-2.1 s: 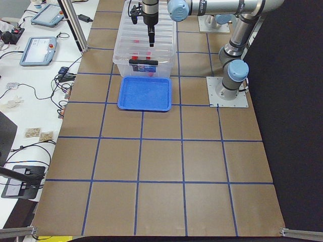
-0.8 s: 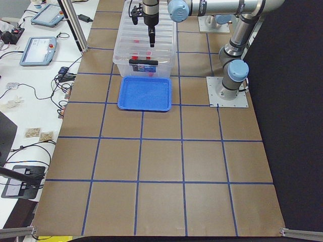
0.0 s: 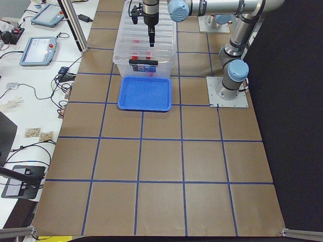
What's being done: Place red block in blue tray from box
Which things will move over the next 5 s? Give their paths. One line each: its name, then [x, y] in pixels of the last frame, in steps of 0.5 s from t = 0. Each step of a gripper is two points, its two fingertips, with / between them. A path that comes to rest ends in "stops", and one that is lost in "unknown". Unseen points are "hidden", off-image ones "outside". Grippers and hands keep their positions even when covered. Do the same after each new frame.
clear plastic box lid: [147, 30] [147, 30] [147, 30] [147, 30] [147, 30] [147, 28] [147, 27] [147, 26] [148, 24] [148, 22] [148, 20]
robot's right gripper: outside outside outside outside outside outside [150, 4]/outside [151, 4]/outside [151, 3]/outside [151, 2]/outside outside

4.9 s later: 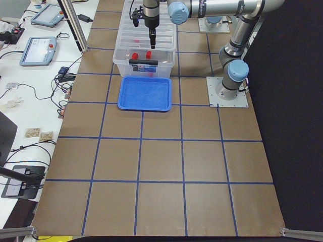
clear plastic box lid: [148, 20] [149, 18] [149, 17] [149, 15] stops
robot's left gripper: [153, 49]/[153, 39] [153, 49]/[152, 39] [153, 50]/[152, 40] [153, 51]/[152, 40] [152, 51]/[151, 41] [152, 52]/[151, 41] [151, 50]/[151, 40] [151, 55]/[152, 45] [151, 57]/[151, 47] [151, 63]/[151, 53] [150, 66]/[150, 56]
robot's right gripper: [151, 0]/outside outside outside outside outside outside outside outside outside outside outside

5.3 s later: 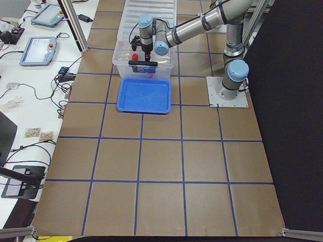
red block: hidden hidden hidden hidden hidden hidden hidden hidden [143, 54] [141, 65] [143, 82]
robot's left gripper: [149, 67]/[149, 58] [149, 68]/[149, 59] [147, 69]/[148, 60] [147, 69]/[148, 63] [147, 68]/[147, 65] [146, 66]/[146, 63] [146, 61]/[146, 59] [147, 54]/[147, 51] [143, 52]/[143, 49] [142, 66]/[141, 63] [144, 84]/[144, 81]

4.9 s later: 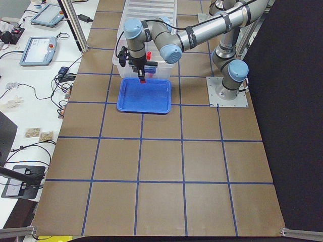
red block: [143, 80] [143, 87] [143, 95] [143, 98] [144, 100] stops
robot's left gripper: [144, 81]/[144, 78] [144, 91]/[145, 88] [144, 96]/[144, 93] [144, 99]/[144, 96] [142, 102]/[143, 92] [137, 93]/[138, 81] [136, 72]/[139, 61] [144, 51]/[146, 41] [150, 43]/[154, 33] [152, 45]/[156, 35] [153, 46]/[157, 36]

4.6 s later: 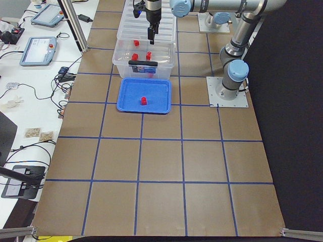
clear plastic box lid: [149, 14] [149, 14] [149, 14] [149, 14] [149, 14] [149, 14] [149, 14] [149, 15] [149, 17] [148, 20] [147, 27]
robot's right gripper: outside outside outside outside outside outside outside outside outside outside [149, 4]/outside

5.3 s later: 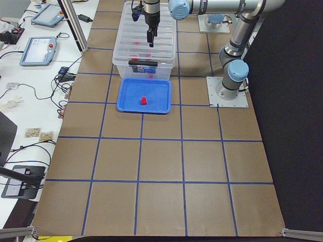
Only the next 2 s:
robot's right gripper: [148, 7]/[148, 1] [147, 5]/outside outside outside outside

